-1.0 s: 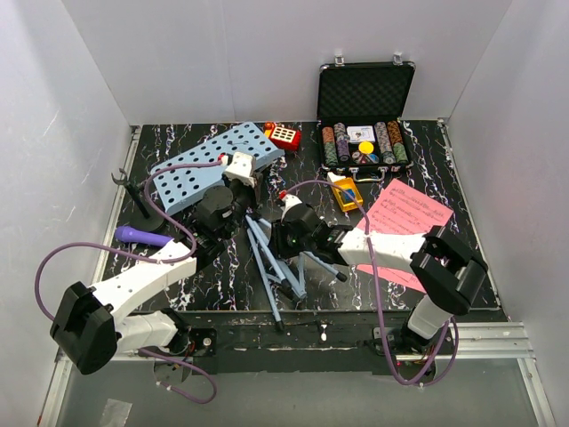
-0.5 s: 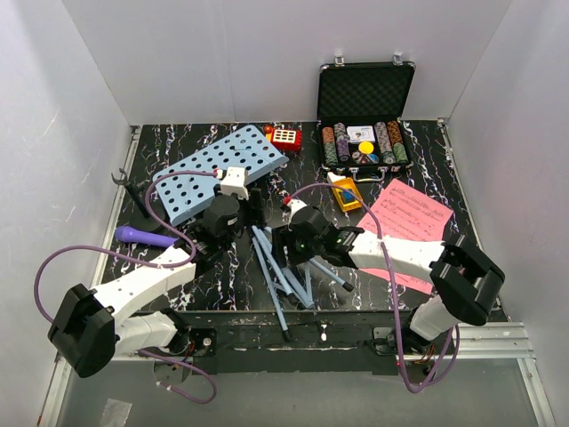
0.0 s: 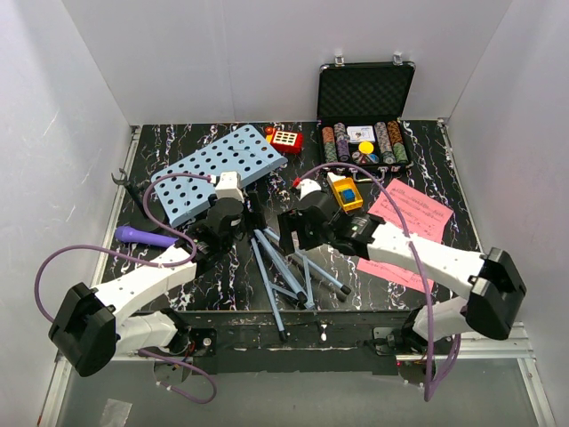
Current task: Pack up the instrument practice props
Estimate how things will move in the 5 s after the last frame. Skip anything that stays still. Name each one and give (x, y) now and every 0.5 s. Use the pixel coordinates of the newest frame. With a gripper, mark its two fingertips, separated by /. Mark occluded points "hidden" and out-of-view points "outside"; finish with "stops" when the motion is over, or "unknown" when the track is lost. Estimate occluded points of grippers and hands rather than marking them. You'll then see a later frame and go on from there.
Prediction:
robot's left gripper: (238, 209)/(262, 207) (240, 220)/(264, 214) (241, 231)/(262, 225) (247, 230)/(262, 226) (246, 228)/(261, 224) (243, 228)/(264, 224) (242, 229)/(263, 225) (240, 232)/(261, 227) (241, 232)/(259, 228) (246, 227)/(262, 224) (242, 225)/(263, 222)
robot's right gripper: (281, 243)/(306, 235) (275, 265)/(292, 254) (284, 274)/(287, 271) (289, 282)/(289, 282) (280, 287)/(287, 285) (283, 278)/(305, 265) (278, 279)/(299, 264) (278, 278)/(299, 262) (279, 277)/(291, 268) stops

